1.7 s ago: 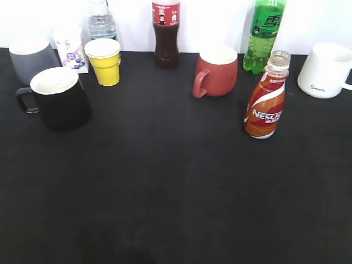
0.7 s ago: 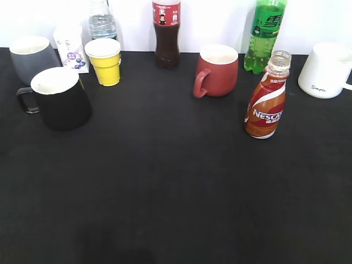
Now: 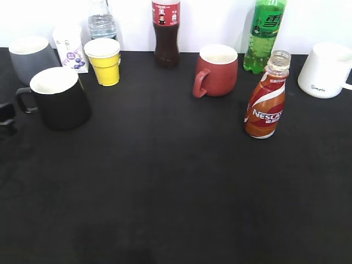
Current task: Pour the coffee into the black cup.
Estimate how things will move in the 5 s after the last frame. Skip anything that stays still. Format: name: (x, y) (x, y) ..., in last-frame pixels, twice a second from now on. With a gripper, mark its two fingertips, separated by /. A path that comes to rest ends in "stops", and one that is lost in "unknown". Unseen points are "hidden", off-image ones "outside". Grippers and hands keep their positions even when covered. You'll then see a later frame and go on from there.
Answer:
black mug: (59, 98) (60, 97) (60, 96) (90, 93) (97, 93) (97, 93) (97, 94) (98, 95) (108, 102) (170, 103) (221, 98)
Nescafe coffee bottle: (267, 98) (267, 98) (267, 98) (267, 98) (267, 98) (267, 98) (268, 98) (268, 96) (273, 81) (290, 31) (299, 8)
robot's left gripper: outside/(9, 109) (8, 100)/(26, 98) (38, 86)/(41, 86) (68, 69)/(71, 70) (75, 72)/(78, 72) (75, 73)/(78, 74) (75, 74)/(78, 74) (76, 77)/(78, 77) (76, 77)/(78, 77) (158, 79)/(161, 80) (221, 60)/(223, 61)
robot's right gripper: outside outside outside outside outside (303, 129)/(334, 120) (270, 139)/(295, 130) (249, 122)/(271, 111) (244, 107)/(261, 97) (263, 40)/(283, 18) (269, 25)/outside

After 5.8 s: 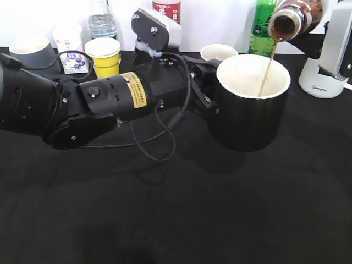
black mug: (248, 102) (249, 103) (251, 109) (253, 115) (253, 117) (252, 119) (242, 110) (161, 76) (90, 84) (83, 96) (82, 96)
Nescafe coffee bottle: (301, 14) (301, 13) (301, 14) (300, 15) (300, 15) (299, 14) (299, 4) (301, 4) (301, 4) (301, 9) (305, 34)
robot's left gripper: (225, 68)/(227, 70) (225, 68)/(228, 70) (231, 73)/(233, 75) (234, 78)/(236, 79) (234, 78)/(236, 80) (232, 80)/(235, 82) (229, 79)/(232, 81) (123, 53)/(126, 54) (57, 60)/(59, 60) (53, 87)/(60, 88) (24, 101)/(36, 102)
robot's right gripper: (276, 29)/outside (276, 28)/outside (277, 28)/outside (277, 28)/outside (278, 28)/outside (279, 26)/outside (267, 22)/outside (268, 11)/(288, 1) (268, 11)/(288, 1) (268, 11)/(288, 1) (273, 30)/(295, 18)

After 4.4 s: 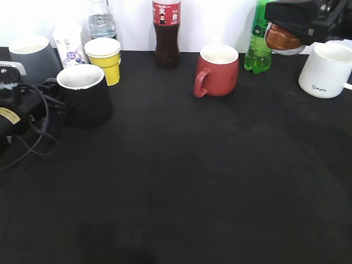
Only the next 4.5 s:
Nescafe coffee bottle: (301, 4) (304, 29) (300, 57) (288, 78) (287, 85) (290, 85) stops
robot's left gripper: (57, 84)/(61, 84) (29, 109)/(41, 110) (22, 84)/(35, 87) (38, 88)/(50, 91) (38, 88)/(50, 91) (48, 127)/(60, 129) (20, 140)/(33, 141) outside outside outside
robot's right gripper: (268, 11)/(288, 1) (273, 16)/(294, 6) (272, 73)/(294, 64) (261, 95)/(281, 88) (264, 105)/(288, 97) (278, 122)/(302, 116) outside outside outside outside

